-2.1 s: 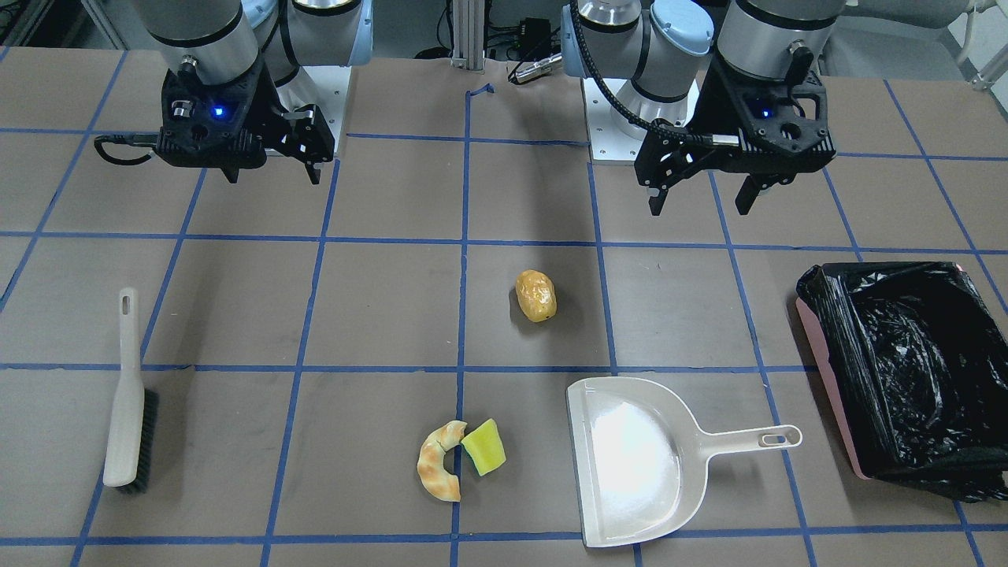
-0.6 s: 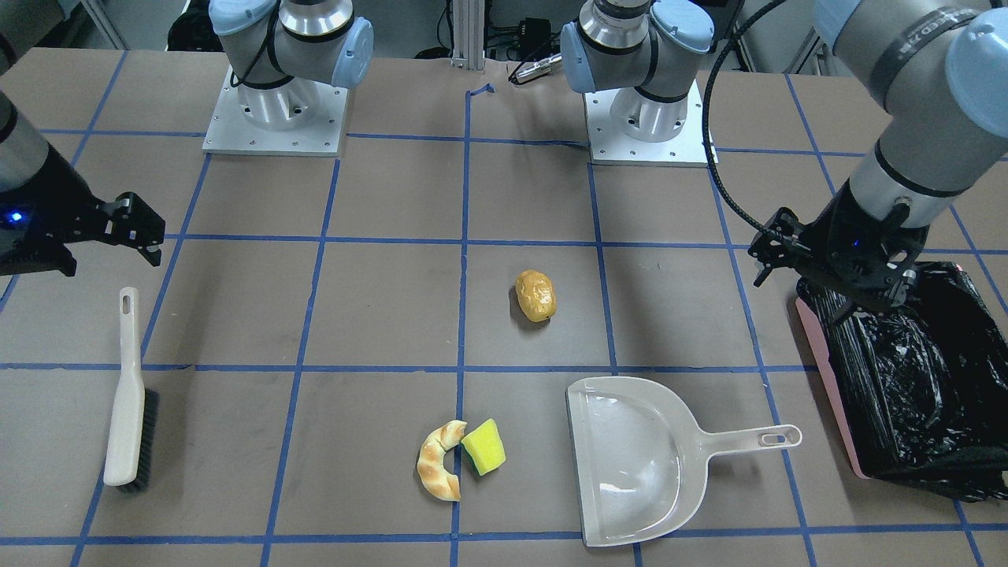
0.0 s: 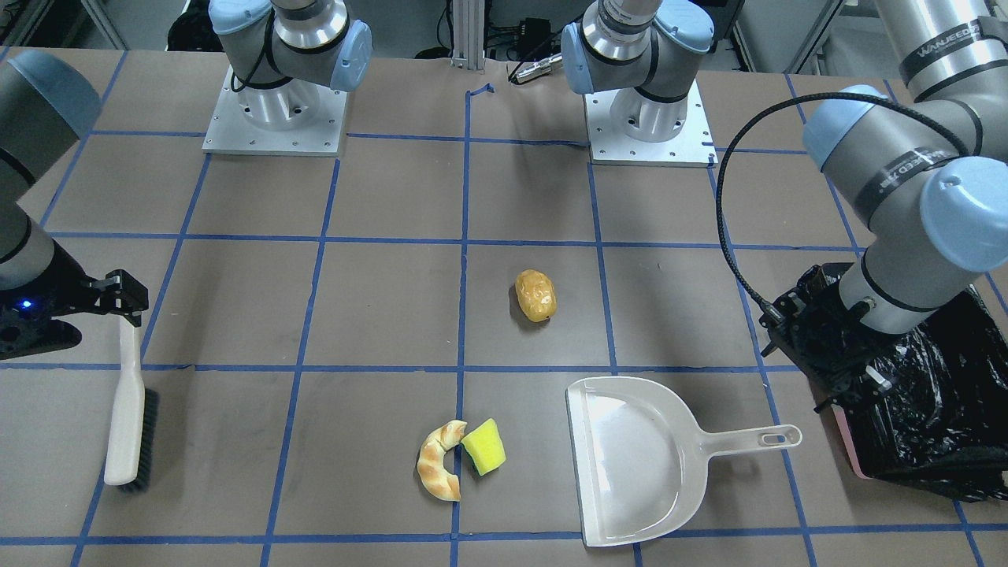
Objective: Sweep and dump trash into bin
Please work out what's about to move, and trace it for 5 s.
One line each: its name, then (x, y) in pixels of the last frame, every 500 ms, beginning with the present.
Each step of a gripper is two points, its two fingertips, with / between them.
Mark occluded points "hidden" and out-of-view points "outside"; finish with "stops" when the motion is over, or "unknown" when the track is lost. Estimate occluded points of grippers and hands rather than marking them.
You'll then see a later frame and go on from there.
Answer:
white hand brush: (128, 405) (128, 405) (128, 405) (128, 407) (129, 409) (175, 411) (257, 414) (338, 418) (378, 426) (419, 433) (460, 441)
white dustpan: (650, 457) (650, 457) (650, 457) (650, 457) (650, 457) (646, 458) (637, 460) (628, 461) (625, 458) (621, 455) (617, 452)
curved croissant: (438, 461) (438, 461) (438, 461) (438, 461) (438, 461) (438, 461) (438, 461) (439, 462) (457, 466) (475, 470) (493, 474)
yellow and green sponge: (484, 447) (484, 447) (484, 447) (484, 447) (484, 447) (484, 447) (484, 447) (484, 448) (499, 452) (513, 457) (528, 461)
robot's left gripper: (816, 406)/(766, 355) (783, 437)/(748, 381) (772, 459)/(743, 403) (756, 467)/(727, 407) (726, 469)/(702, 410) (704, 472)/(685, 423) (685, 459)/(679, 442) (679, 453)/(677, 447) (670, 451)/(668, 445) stops
robot's right gripper: (137, 321)/(61, 334) (162, 330)/(93, 345) (159, 330)/(99, 344) (146, 333)/(123, 338) (143, 332)/(125, 335) (187, 341)/(169, 343) (293, 341)/(276, 341) (360, 340)/(343, 339) (396, 344)/(379, 343) (429, 353)/(413, 352) (480, 370)/(464, 367)

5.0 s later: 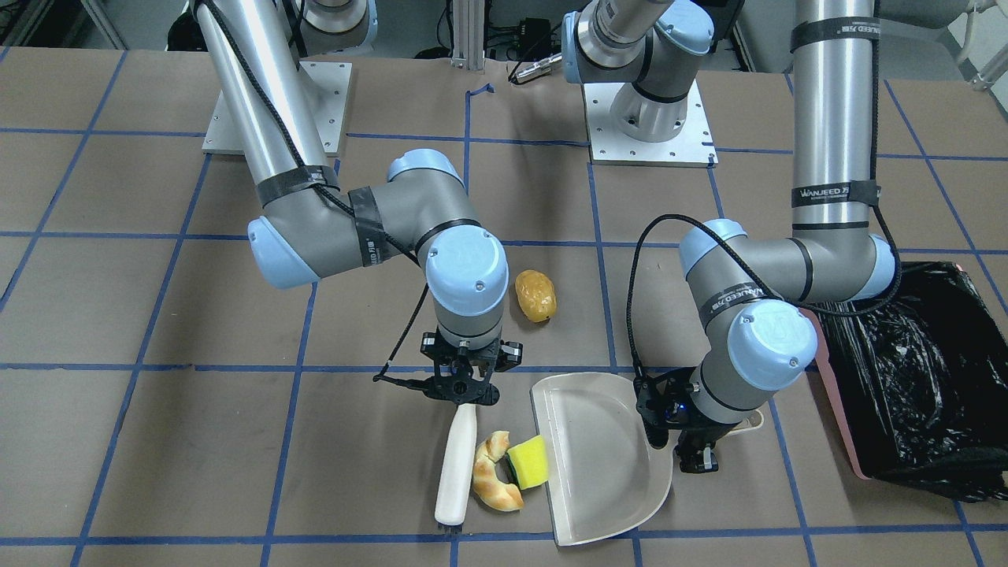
white hand brush: (460, 441) (497, 431) (534, 422) (544, 414) (468, 408) (456, 363) (460, 331) (485, 313) (511, 295) (535, 279) (558, 266)
white dustpan: (617, 452) (617, 452) (617, 452) (618, 452) (622, 447) (646, 416) (657, 386) (649, 358) (641, 330) (636, 314) (637, 315)
golden-brown potato: (535, 294) (535, 294) (535, 294) (535, 294) (535, 294) (535, 294) (538, 296) (544, 298) (549, 301) (559, 303) (574, 305)
curved croissant: (493, 474) (531, 479) (569, 483) (599, 486) (603, 481) (627, 448) (637, 417) (628, 388) (620, 359) (615, 342) (616, 343)
yellow and green sponge: (528, 461) (564, 475) (600, 489) (629, 499) (633, 494) (658, 460) (668, 428) (658, 398) (649, 368) (643, 350) (643, 351)
robot's left gripper: (670, 447)/(668, 441) (670, 447)/(668, 441) (670, 447)/(669, 440) (671, 447)/(669, 441) (674, 444)/(672, 438) (698, 416)/(696, 410) (710, 373)/(708, 368) (696, 330)/(694, 325) (683, 314)/(681, 310) stops
robot's right gripper: (480, 370)/(464, 367) (552, 367)/(536, 364) (602, 354)/(585, 351) (567, 342)/(550, 339) (488, 330)/(471, 327) (466, 287)/(450, 283) (490, 258)/(475, 253) (507, 238)/(493, 234) (535, 223)/(522, 219) (573, 227)/(559, 223) (605, 219)/(590, 214)

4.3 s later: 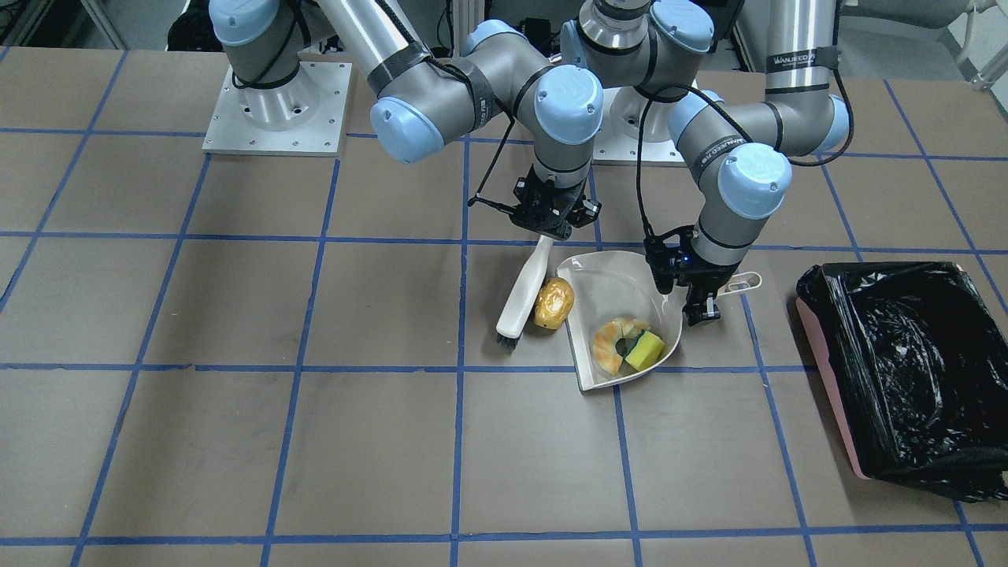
white hand brush: (526, 283) (549, 271) (571, 259) (594, 246) (550, 261) (502, 278) (430, 309) (311, 355) (182, 398) (140, 419) (114, 434)
white dustpan: (636, 313) (637, 314) (637, 315) (638, 316) (641, 323) (644, 329) (670, 338) (788, 324) (946, 292) (985, 268) (1006, 251)
golden-brown potato: (553, 302) (568, 304) (584, 305) (599, 307) (603, 312) (606, 318) (634, 326) (755, 313) (916, 287) (959, 271) (969, 270)
curved croissant: (614, 342) (615, 343) (616, 344) (617, 345) (622, 352) (626, 360) (657, 370) (787, 357) (959, 328) hidden hidden
yellow and green sponge: (643, 350) (643, 351) (644, 352) (644, 353) (651, 359) (658, 365) (692, 374) (820, 354) (986, 314) hidden hidden
robot's left gripper: (681, 313)/(679, 309) (682, 315)/(680, 310) (683, 316)/(681, 311) (683, 317)/(681, 312) (683, 318)/(682, 313) (685, 324)/(683, 319) (708, 334)/(705, 329) (827, 309)/(823, 304) (965, 254)/(959, 250) outside outside
robot's right gripper: (559, 227)/(546, 222) (596, 223)/(582, 218) (616, 208)/(601, 204) (632, 188)/(618, 184) (606, 199)/(593, 193) (556, 214)/(541, 208) (466, 237)/(450, 232) (347, 275)/(328, 273) (222, 318)/(202, 316) (163, 342)/(145, 341) (148, 360)/(130, 359)

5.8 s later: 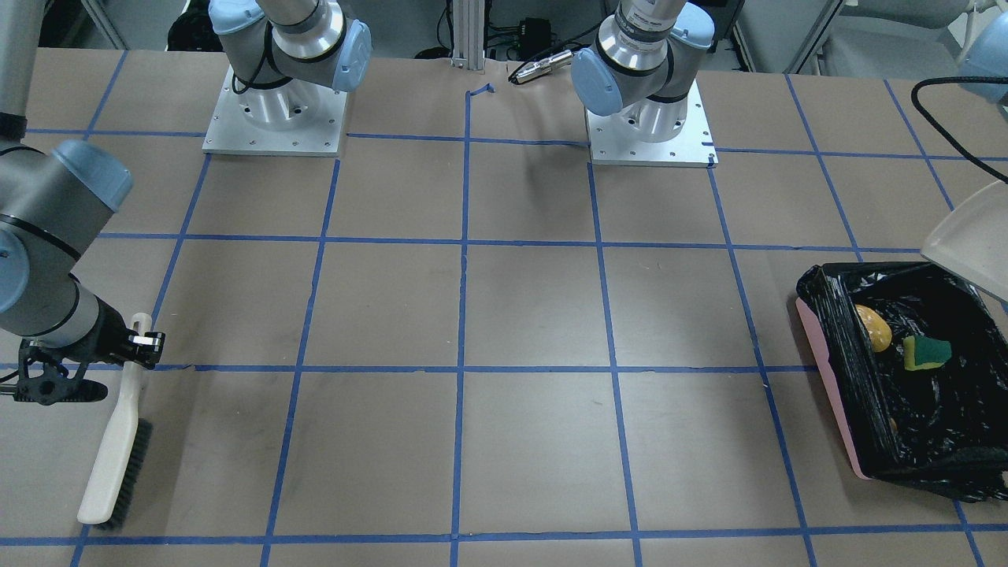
white dustpan: (1002, 246) (943, 298) (884, 351) (813, 387) (739, 418) (680, 443) (661, 448) (648, 448) (640, 445) (631, 442) (627, 440)
robot's left gripper: outside outside (968, 307)/(961, 302) (861, 355)/(855, 349) (771, 402)/(767, 396) (741, 438)/(739, 432) (718, 445)/(716, 439) (705, 445)/(703, 439) (695, 443)/(693, 436) (684, 439)/(682, 433) (684, 450)/(674, 415)
robot's right gripper: (152, 363)/(133, 362) (161, 362)/(120, 361) (160, 359)/(105, 356) (141, 309)/(70, 304) (155, 254)/(83, 241) (230, 208)/(155, 197) (288, 198)/(213, 190) (303, 196)/(228, 191) stops

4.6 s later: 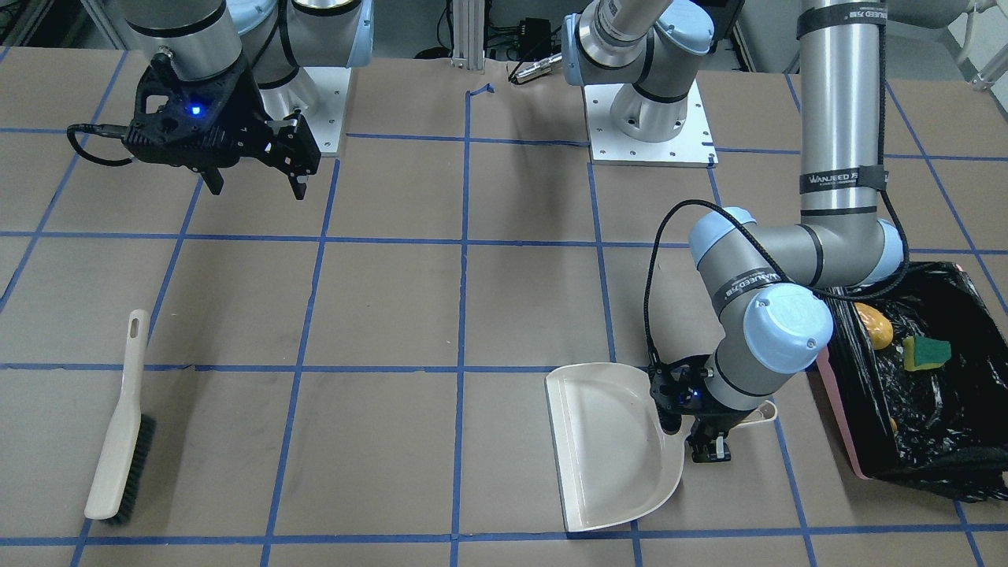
robot's left gripper: (683, 439)/(681, 432) (685, 451)/(674, 413) (688, 451)/(675, 412) (689, 451)/(675, 411) (694, 453)/(676, 407) (702, 457)/(678, 400) (708, 439)/(680, 382) (726, 396)/(681, 343) (739, 334)/(676, 298) (744, 281)/(674, 264) (747, 266)/(676, 258)

